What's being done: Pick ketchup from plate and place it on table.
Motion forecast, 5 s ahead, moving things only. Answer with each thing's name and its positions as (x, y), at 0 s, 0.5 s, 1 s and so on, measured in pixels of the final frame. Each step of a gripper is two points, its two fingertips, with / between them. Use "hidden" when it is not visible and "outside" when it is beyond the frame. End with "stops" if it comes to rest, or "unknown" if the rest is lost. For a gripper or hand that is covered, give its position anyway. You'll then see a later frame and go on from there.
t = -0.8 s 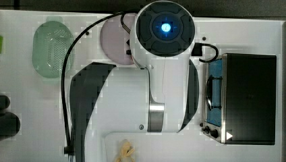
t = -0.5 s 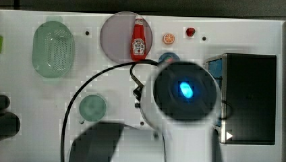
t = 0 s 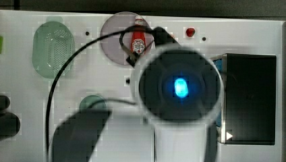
red ketchup bottle: (139, 39) (139, 39) hidden hidden hidden hidden (136, 35) hidden hidden (146, 13) (164, 45)
gripper: (164, 89)/(139, 65) (155, 75)/(136, 61) (149, 66)/(130, 60) (150, 54)/(131, 50) (150, 49)/(132, 47) (147, 47)/(130, 46) (145, 43)/(133, 42) (144, 44)/(132, 43) (141, 41)/(126, 40) (156, 41)/(136, 37) (171, 80)/(154, 74)

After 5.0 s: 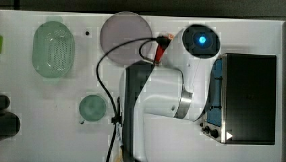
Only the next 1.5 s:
red ketchup bottle: (166, 48) (161, 71) (159, 73) (157, 74)
gripper: (171, 82)/(154, 77) (165, 95)/(151, 91) (163, 96)/(150, 91) (164, 95)/(146, 90)

